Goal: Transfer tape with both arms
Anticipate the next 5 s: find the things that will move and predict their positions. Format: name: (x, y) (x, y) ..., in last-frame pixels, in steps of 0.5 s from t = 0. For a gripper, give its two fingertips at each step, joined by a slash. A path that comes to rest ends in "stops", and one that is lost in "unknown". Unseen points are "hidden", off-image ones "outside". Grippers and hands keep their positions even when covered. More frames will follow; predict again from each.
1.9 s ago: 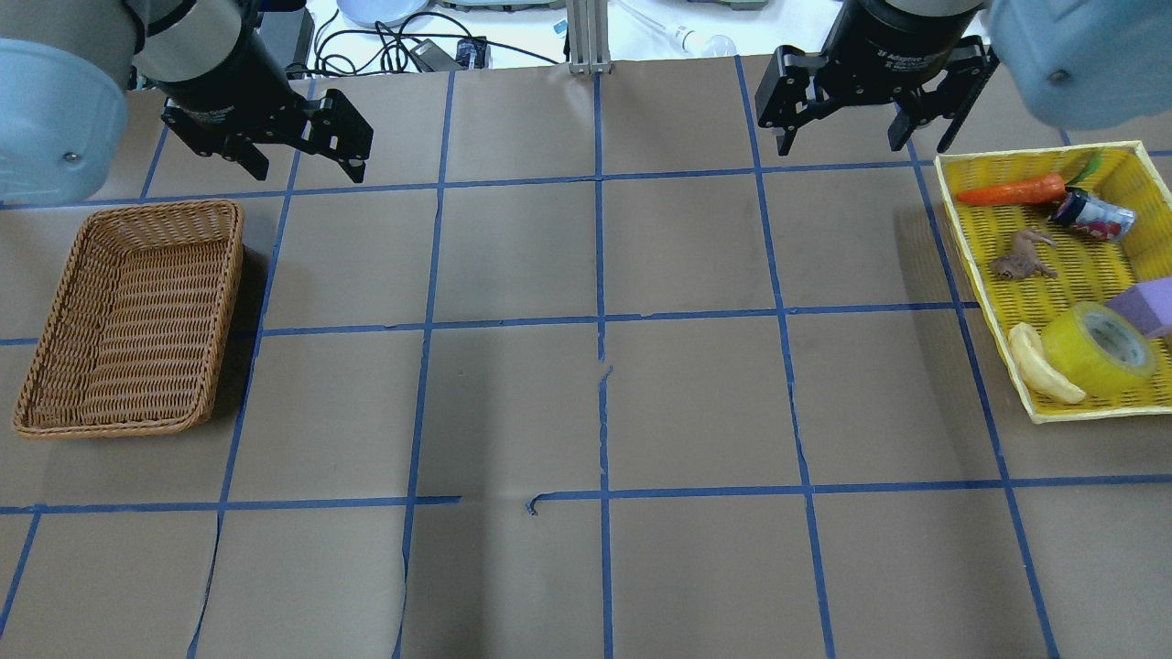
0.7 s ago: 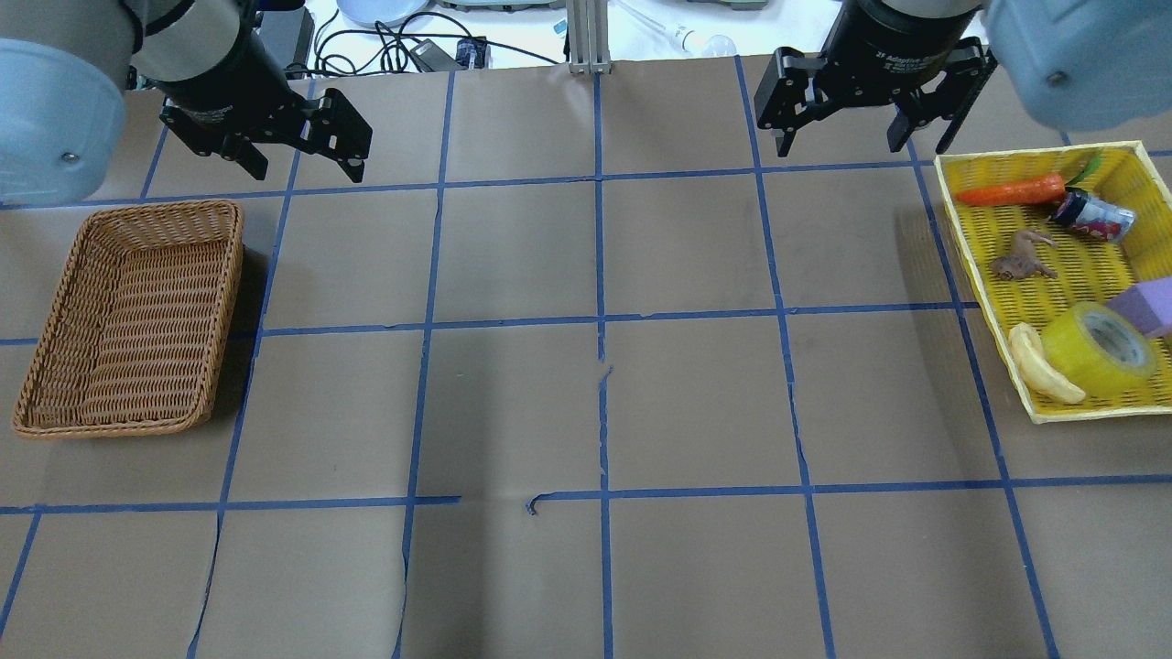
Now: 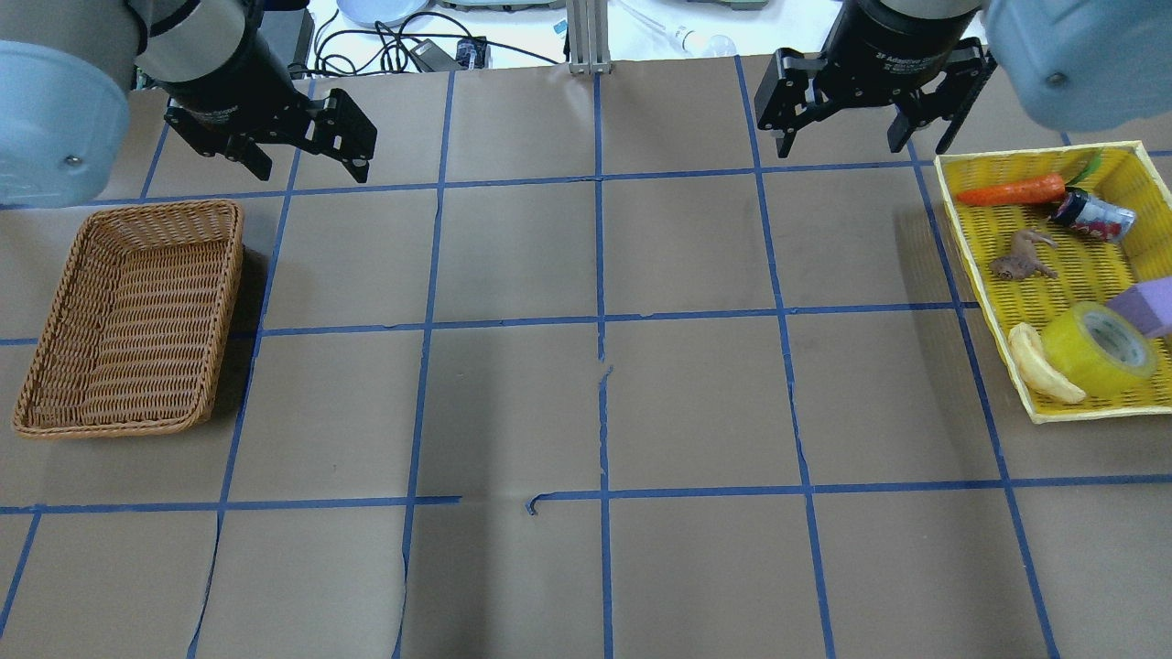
yellow tape roll: (1097, 350) (1097, 350) (1097, 350) (1097, 350) (1097, 350) (1097, 350) (1097, 350) (1097, 350) (1107, 337) (1101, 304) (958, 285)
robot's right gripper: (785, 147)/(889, 143) (786, 147)/(890, 143) (791, 145)/(895, 140) (903, 115)/(1014, 112) (1095, 135)/outside (1139, 206)/outside (1087, 292)/(1125, 269) (1082, 355)/(1115, 336) (1087, 354)/(1096, 349) (1088, 312)/(1100, 306) (942, 272)/(958, 268)

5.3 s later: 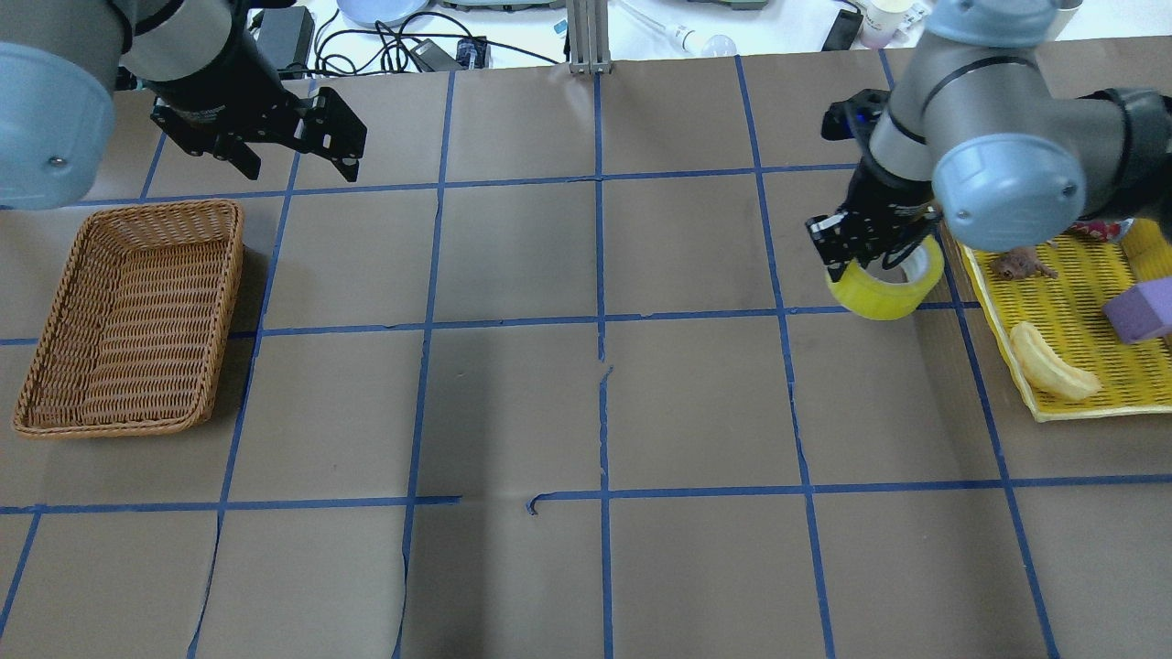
yellow tape roll: (886, 275) (774, 331) (661, 388) (606, 416) (606, 416) (606, 416) (606, 416) (606, 416) (606, 416) (607, 414) (601, 388)
robot's left gripper: (262, 172)/(351, 173) (262, 172)/(351, 173) (261, 172)/(351, 173) (262, 173)/(351, 174) (265, 178)/(355, 179) (320, 238)/(405, 239) (462, 317)/(540, 312) (517, 398)/(590, 390) (534, 397)/(601, 390) (554, 411)/(598, 408) (565, 397)/(581, 396)
robot's right gripper: (836, 275)/(853, 272) (664, 325)/(681, 327) (570, 382)/(586, 385) (563, 405)/(589, 411) (555, 333)/(625, 349) (673, 214)/(761, 221) (779, 152)/(880, 150) (787, 154)/(889, 147) stops

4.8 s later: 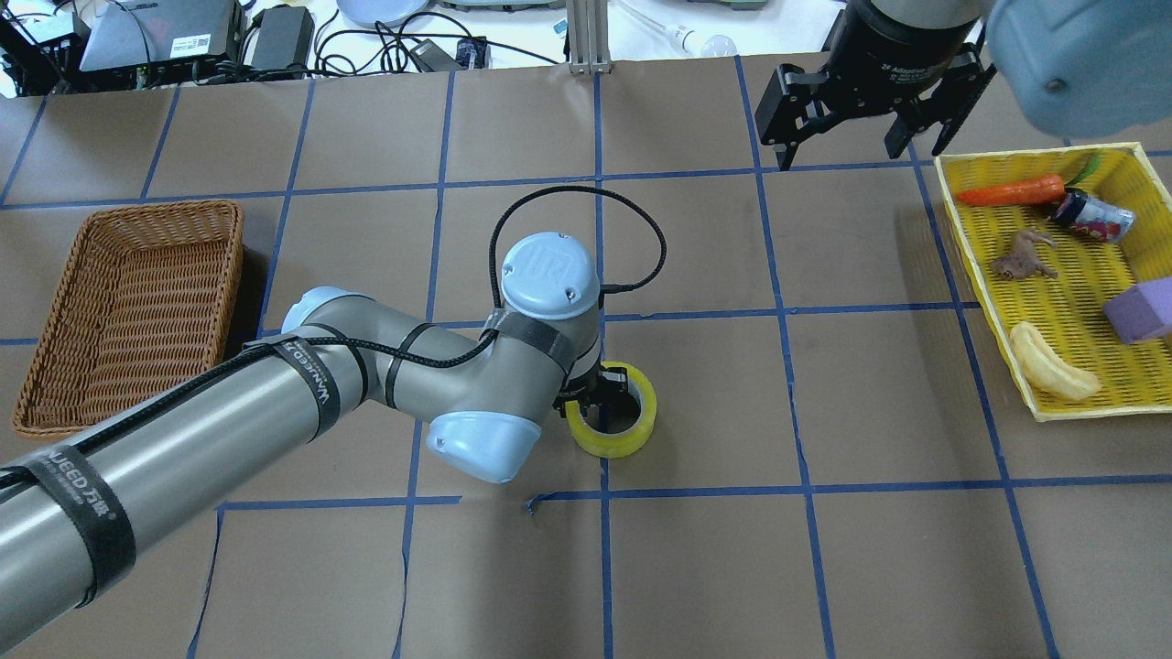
yellow tape roll: (612, 408) (578, 345) (427, 269) (262, 234) (167, 250) (130, 271) (133, 290) (146, 306) stops
robot's left gripper: (565, 407)/(585, 406) (538, 348)/(554, 347) (384, 266)/(402, 267) (218, 233)/(234, 232) (125, 246)/(139, 246) (86, 261)/(99, 263) (104, 288)/(116, 290) (71, 262)/(122, 272) (109, 196)/(183, 196) (245, 182)/(330, 176) (299, 191)/(385, 188)

